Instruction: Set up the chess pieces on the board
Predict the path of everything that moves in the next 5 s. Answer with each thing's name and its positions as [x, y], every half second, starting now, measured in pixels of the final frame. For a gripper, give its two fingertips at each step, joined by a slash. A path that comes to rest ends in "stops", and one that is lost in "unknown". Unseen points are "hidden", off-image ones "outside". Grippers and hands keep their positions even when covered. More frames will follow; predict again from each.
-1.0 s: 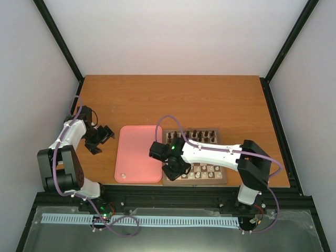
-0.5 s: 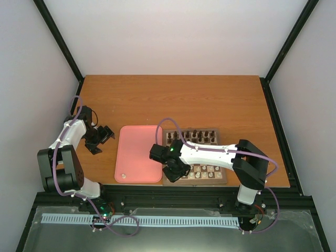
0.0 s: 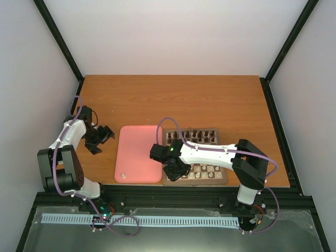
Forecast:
robot's right gripper: [177, 175]/[178, 174] [175, 177]/[180, 173] [149, 161]/[157, 156] [124, 172]/[129, 166] [119, 178]/[124, 172] [120, 179]/[125, 173] [124, 176]/[124, 176] [145, 162]/[145, 161] [170, 174]/[171, 174] stops

